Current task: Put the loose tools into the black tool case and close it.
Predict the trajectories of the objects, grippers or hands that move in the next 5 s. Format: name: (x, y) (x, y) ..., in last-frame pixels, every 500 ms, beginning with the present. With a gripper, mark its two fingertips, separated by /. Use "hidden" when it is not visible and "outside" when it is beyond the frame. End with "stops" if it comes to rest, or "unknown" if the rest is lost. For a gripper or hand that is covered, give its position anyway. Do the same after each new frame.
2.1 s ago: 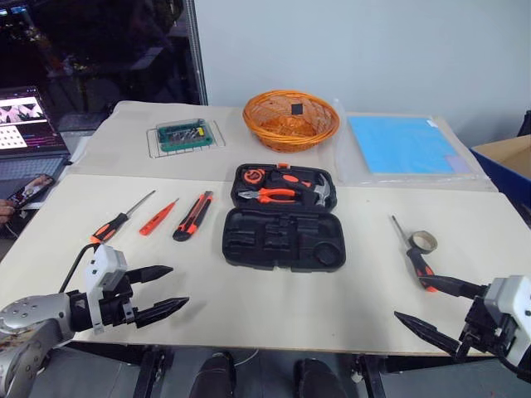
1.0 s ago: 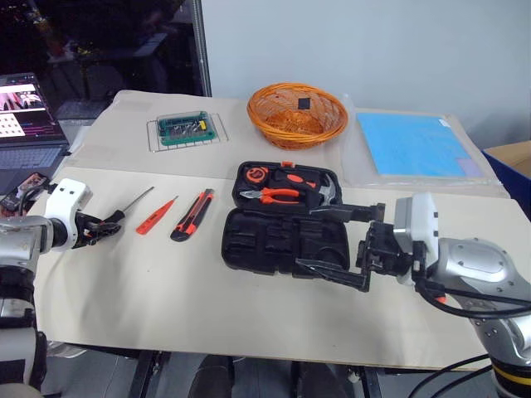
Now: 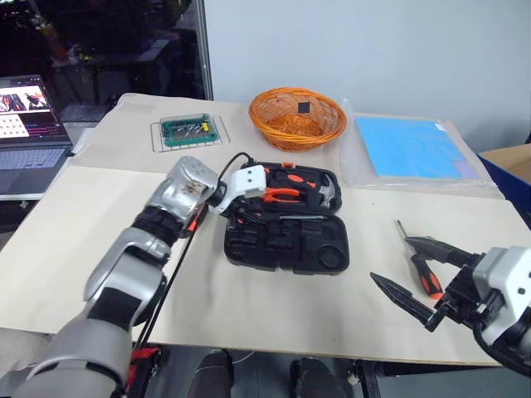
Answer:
black and orange screwdriver: (275, 217) (273, 218) (271, 218) (271, 220) (270, 220) (270, 220) (270, 220) (270, 220) (268, 220) stops
black and orange screwdriver: (420, 262) (420, 262) (420, 262) (419, 262) (417, 263) (418, 263) (395, 250) (302, 217) (291, 225) (290, 230) (290, 235)
left gripper: (264, 217)/(265, 223) (264, 211)/(264, 216) (273, 188)/(274, 197) (282, 218)/(284, 223) (281, 218)/(287, 231) (282, 230)/(290, 267) (265, 233)/(276, 268) (208, 241)/(222, 273) (203, 238)/(216, 270) (202, 237)/(215, 268) (201, 235)/(213, 266)
right gripper: (403, 239)/(369, 273) (401, 233)/(363, 267) (396, 234)/(360, 267) (402, 234)/(365, 264) (433, 241)/(396, 261) (436, 248)/(414, 275) (407, 255)/(399, 264) (310, 216)/(309, 222) (305, 224)/(303, 230) (306, 230)/(303, 235) (306, 235)/(303, 240)

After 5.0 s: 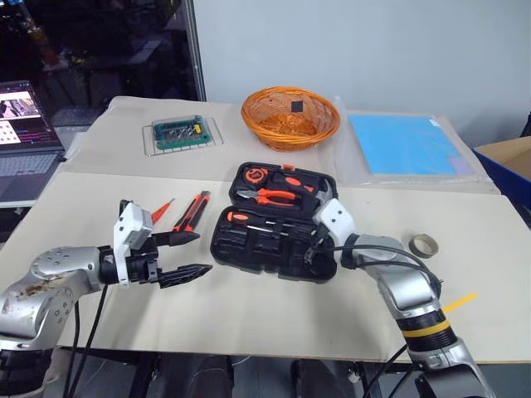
orange voltage tester pen: (154, 218) (154, 218) (154, 218) (170, 215) (241, 209) (261, 234) stops
orange and black utility knife: (191, 217) (191, 217) (191, 217) (193, 217) (200, 216) (200, 216) (199, 217) (197, 217) (200, 216) (213, 205) (226, 194)
left gripper: (201, 235)/(213, 266) (155, 211)/(180, 225) (144, 215)/(166, 223) (168, 217)/(172, 222) (227, 207)/(231, 218) (245, 228)/(246, 237) (252, 223)/(251, 232) (255, 205)/(255, 216) (258, 231)/(257, 236) (244, 215)/(248, 223) (229, 199)/(239, 210)
right gripper: (306, 235)/(303, 240) (304, 216)/(298, 241) (310, 211)/(300, 253) (316, 212)/(303, 256) (358, 240)/(339, 280) (392, 249)/(368, 290) (391, 247)/(366, 288) (389, 245)/(363, 286) (383, 242)/(358, 284) (379, 242)/(356, 284) (374, 242)/(354, 285)

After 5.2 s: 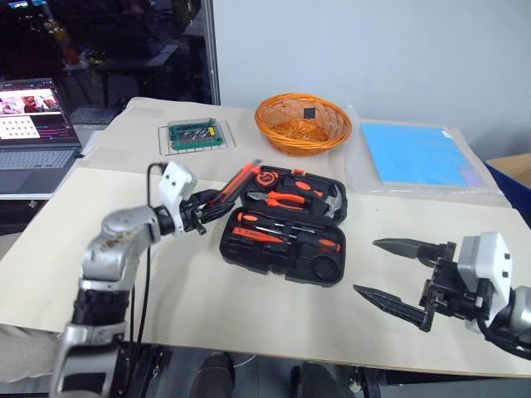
orange and black utility knife: (231, 190) (258, 213) (260, 236) (263, 259) stops
roll of tape: (430, 254) (430, 254) (430, 254) (430, 254) (430, 254) (430, 254) (429, 253) (427, 252) (403, 243) (357, 257) (328, 267)
left gripper: (223, 192)/(235, 205) (247, 211)/(248, 228) (252, 232)/(252, 245) (256, 254)/(256, 263) (261, 240)/(260, 247) (273, 249)/(272, 253) (292, 230)/(296, 253) (302, 214)/(310, 252) (286, 220)/(295, 255) (261, 232)/(269, 268) (246, 240)/(253, 277)
right gripper: (373, 242)/(353, 285) (377, 244)/(356, 288) (382, 246)/(360, 290) (387, 248)/(363, 292) (384, 247)/(361, 291) (423, 248)/(391, 279) (430, 240)/(405, 266) (426, 240)/(413, 257) (400, 244)/(394, 251) (355, 256)/(350, 266) (326, 265)/(322, 277)

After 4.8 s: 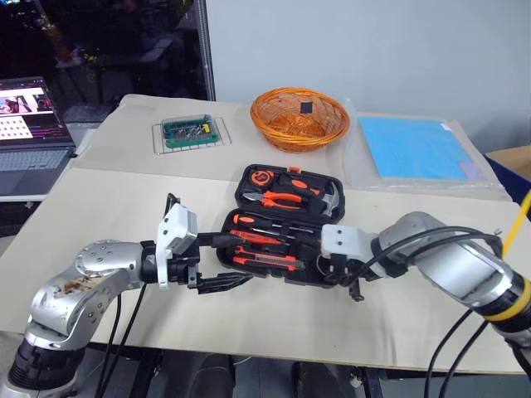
black tool case: (284, 226) (284, 228) (288, 230) (286, 229) (283, 229) (287, 215) (288, 208) (275, 238) (270, 240) (267, 222) (266, 192)
black and orange screwdriver: (270, 226) (271, 227) (275, 228) (273, 228) (270, 227) (271, 221) (272, 215) hidden hidden hidden hidden
orange and black utility knife: (263, 260) (263, 261) (265, 262) (264, 262) (261, 262) (262, 254) (261, 248) (250, 254) hidden hidden hidden
roll of tape: (329, 265) (326, 271) (325, 276) (325, 276) (323, 274) (322, 267) (319, 263) (305, 279) hidden hidden hidden
left gripper: (246, 240)/(254, 276) (237, 228)/(247, 256) (234, 196)/(243, 208) (248, 182)/(250, 188) (248, 191)/(248, 197) (243, 180)/(244, 186) (230, 175)/(235, 182) (190, 198)/(204, 215) (194, 232)/(195, 262) (213, 238)/(213, 274) (228, 211)/(242, 240)
right gripper: (328, 264)/(324, 275) (323, 262)/(320, 278) (328, 234)/(325, 250) (338, 202)/(336, 207) (337, 202)/(337, 207) (347, 195)/(346, 200) (357, 198)/(353, 203) (347, 241)/(341, 254) (335, 271)/(329, 283) (299, 251)/(295, 256) (310, 196)/(303, 203)

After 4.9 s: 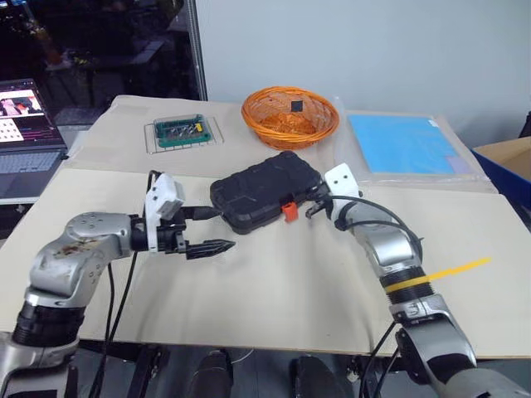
left gripper: (223, 212)/(236, 243) (250, 205)/(265, 231) (248, 202)/(264, 228) (249, 202)/(265, 228) (252, 202)/(268, 229) (252, 202)/(268, 228) (251, 201)/(267, 227) (248, 201)/(264, 226) (247, 201)/(263, 226) (246, 202)/(262, 227) (246, 206)/(262, 231)
right gripper: (309, 192)/(306, 197) (314, 211)/(291, 230) (304, 211)/(285, 223) (298, 209)/(282, 218) (295, 206)/(278, 215) (297, 208)/(285, 214) (294, 211)/(290, 214) (285, 214)/(281, 217) (290, 216)/(287, 219) (282, 194)/(278, 198) (280, 197)/(277, 201)

